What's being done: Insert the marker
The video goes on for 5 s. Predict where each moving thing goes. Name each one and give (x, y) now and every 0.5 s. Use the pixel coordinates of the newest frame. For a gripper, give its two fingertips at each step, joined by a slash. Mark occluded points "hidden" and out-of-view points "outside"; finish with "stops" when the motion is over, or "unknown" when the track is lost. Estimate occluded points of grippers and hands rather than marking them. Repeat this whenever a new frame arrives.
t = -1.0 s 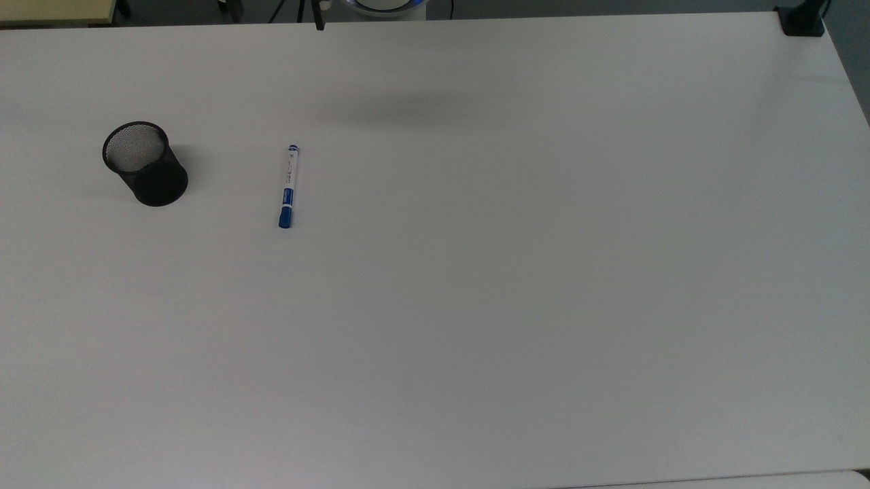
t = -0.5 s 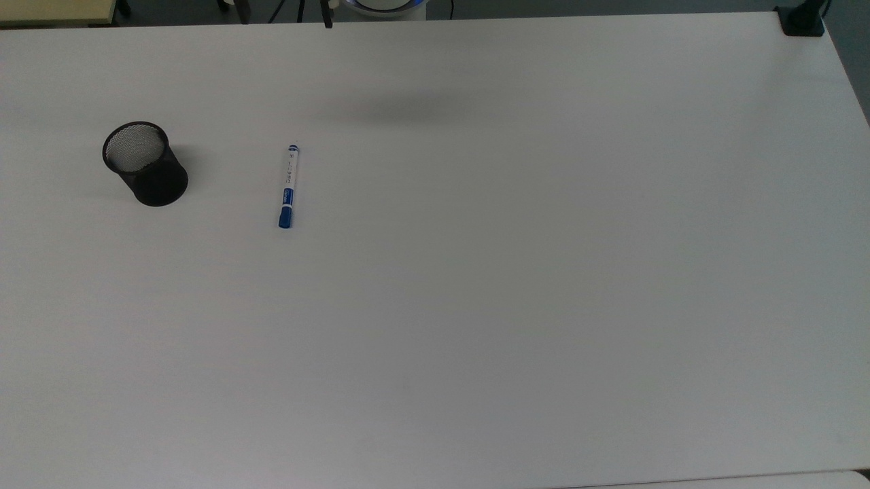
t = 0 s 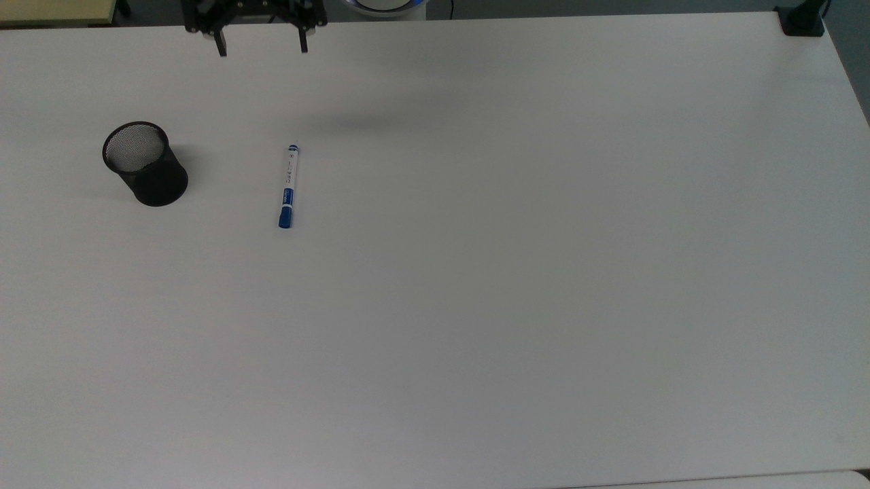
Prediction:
blue and white marker: (290, 186) (290, 186) (290, 186) (290, 186) (288, 187) (231, 160) (142, 133) (88, 124) (102, 138) (128, 148) (133, 152)
gripper: (226, 52)/(300, 49) (240, 132)/(306, 138) (251, 182)/(312, 187) (267, 211)/(309, 213) (279, 218)/(291, 219) (215, 187)/(229, 190) (117, 152)/(132, 157) (56, 137)/(70, 143) (73, 147)/(86, 152) (101, 158)/(113, 163) (110, 164)/(122, 168)

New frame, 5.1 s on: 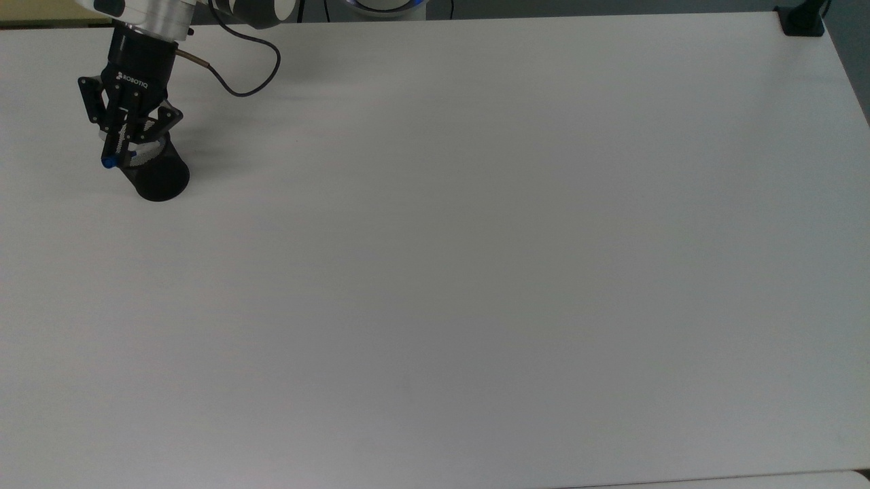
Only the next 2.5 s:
gripper: (108, 163)/(121, 168) (83, 146)/(133, 166) (68, 123)/(132, 150) (123, 79)/(192, 107) (255, 40)/(327, 60) (279, 75)/(352, 88)

